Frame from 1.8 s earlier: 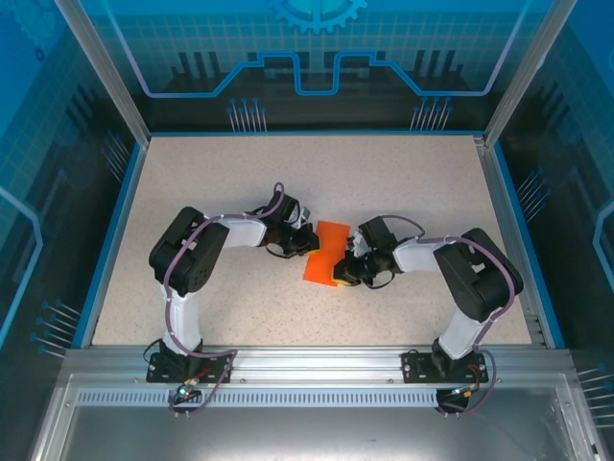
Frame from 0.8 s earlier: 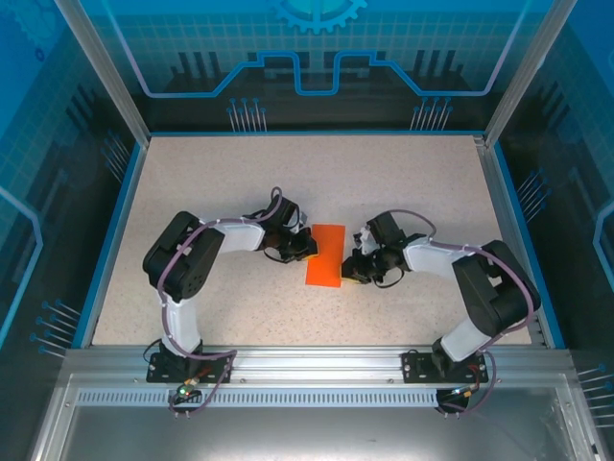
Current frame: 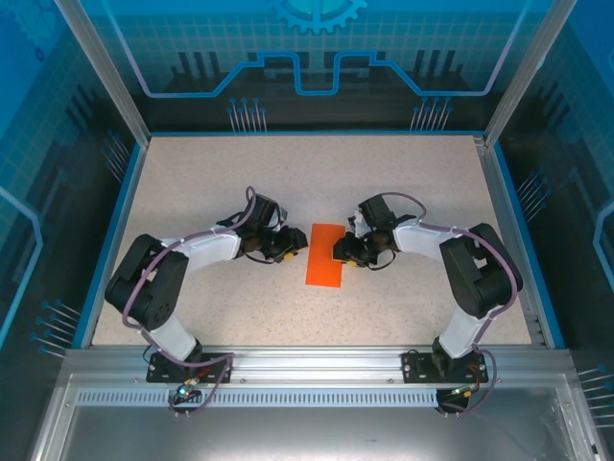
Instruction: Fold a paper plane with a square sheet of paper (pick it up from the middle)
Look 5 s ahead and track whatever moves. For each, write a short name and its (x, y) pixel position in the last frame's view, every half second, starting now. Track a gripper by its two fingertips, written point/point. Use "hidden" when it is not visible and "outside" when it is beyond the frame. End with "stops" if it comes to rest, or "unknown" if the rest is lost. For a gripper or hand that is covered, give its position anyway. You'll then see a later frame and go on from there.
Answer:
robot's left gripper: (297, 253)/(306, 247) (302, 252)/(312, 246) (303, 255)/(314, 247) (306, 257)/(317, 250) (307, 258)/(318, 251) (310, 257)/(318, 252) (313, 254)/(319, 251) (320, 247)/(320, 247) (318, 250)/(318, 250) stops
robot's right gripper: (334, 258)/(342, 261) (334, 261)/(342, 264) (335, 261)/(342, 264) (335, 261)/(342, 264) (335, 261)/(342, 264) (335, 261)/(342, 264) (334, 260)/(342, 264) (338, 261)/(345, 265) (340, 257)/(349, 259) (329, 267)/(341, 265) (303, 286)/(320, 273)

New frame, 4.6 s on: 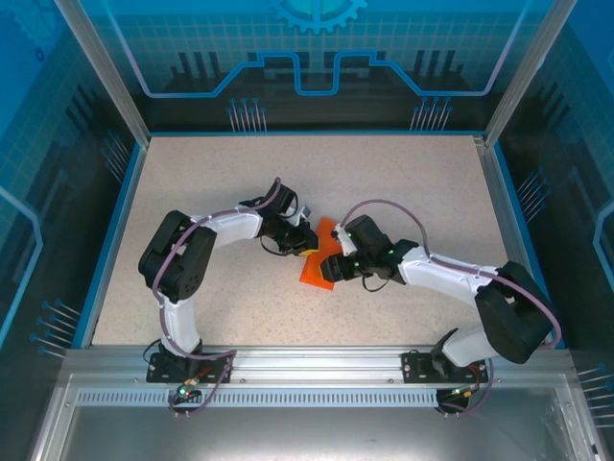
robot's left gripper: (316, 252)/(318, 251) (317, 251)/(318, 251) (317, 251)/(318, 251) (316, 252)/(319, 250) (318, 250)/(319, 250) (319, 249)/(320, 249) (312, 247)/(321, 243) (301, 246)/(308, 243) (311, 257)/(315, 255) (317, 267)/(319, 266) (317, 271)/(319, 270)
robot's right gripper: (324, 270)/(338, 266) (300, 285)/(318, 272) (307, 279)/(319, 270) (316, 273)/(317, 272) (309, 281)/(324, 271) (313, 274)/(321, 269) (321, 273)/(321, 273) (330, 265)/(330, 265) (336, 267)/(337, 267) (339, 263)/(340, 263) (340, 263)/(340, 263)

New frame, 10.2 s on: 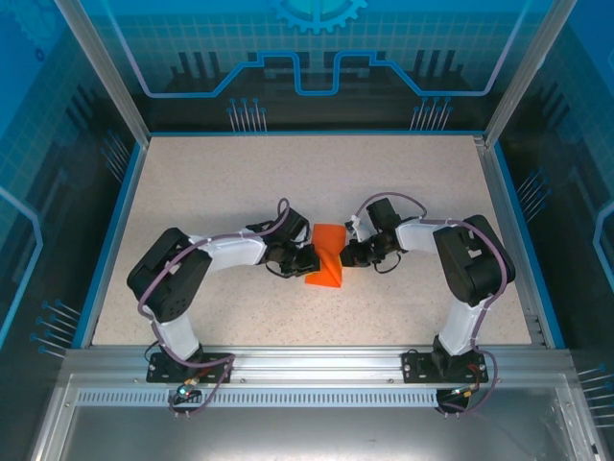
robot's left gripper: (315, 271)/(318, 270) (326, 252)/(329, 251) (329, 255)/(331, 253) (328, 260)/(329, 260) (326, 264)/(327, 264) stops
robot's right gripper: (340, 264)/(341, 264) (340, 263)/(341, 263) (340, 263)/(341, 263) (340, 263)/(341, 263) (339, 263)/(341, 263) (339, 252)/(343, 252) (330, 269)/(331, 269) (330, 273)/(331, 273) (333, 277)/(334, 277) (336, 281)/(337, 281) (342, 287)/(344, 287)

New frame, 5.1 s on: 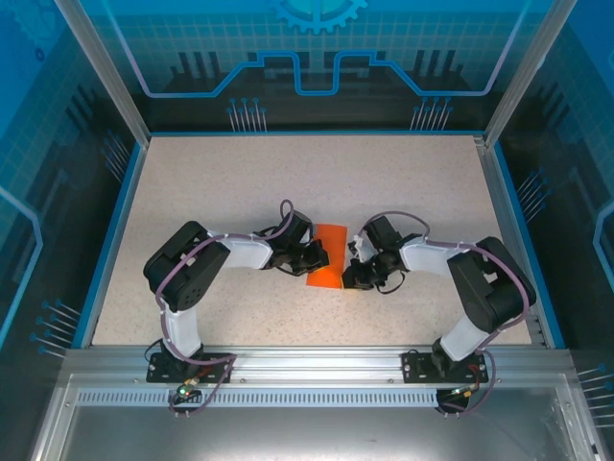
robot's left gripper: (327, 265)/(327, 265) (327, 265)/(327, 264) (327, 265)/(327, 265) (327, 265)/(327, 265) (327, 265)/(327, 264) (323, 262)/(324, 261) (314, 253)/(315, 252) (306, 242)/(308, 241) (328, 252)/(330, 251) (323, 260)/(324, 259) (323, 260)/(324, 259)
robot's right gripper: (343, 287)/(344, 287) (333, 278)/(335, 279) (339, 286)/(341, 286) (340, 281)/(341, 281) (332, 280)/(334, 281) (334, 281)/(334, 281) (334, 281)/(334, 281) (334, 281)/(334, 281) (334, 281)/(334, 281) (337, 282)/(337, 282) (329, 270)/(329, 270)

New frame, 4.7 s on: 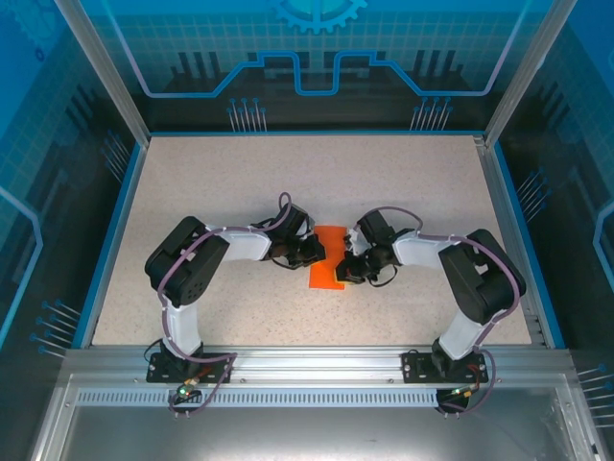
robot's right gripper: (336, 280)/(337, 280) (329, 274)/(329, 274) (334, 279)/(335, 280) (342, 286)/(344, 286) (347, 288)/(349, 288) (339, 279)/(341, 280) (342, 285)/(344, 286) (350, 292)/(352, 293) (348, 245)/(354, 246) (356, 242)/(362, 245) (357, 256)/(366, 260)

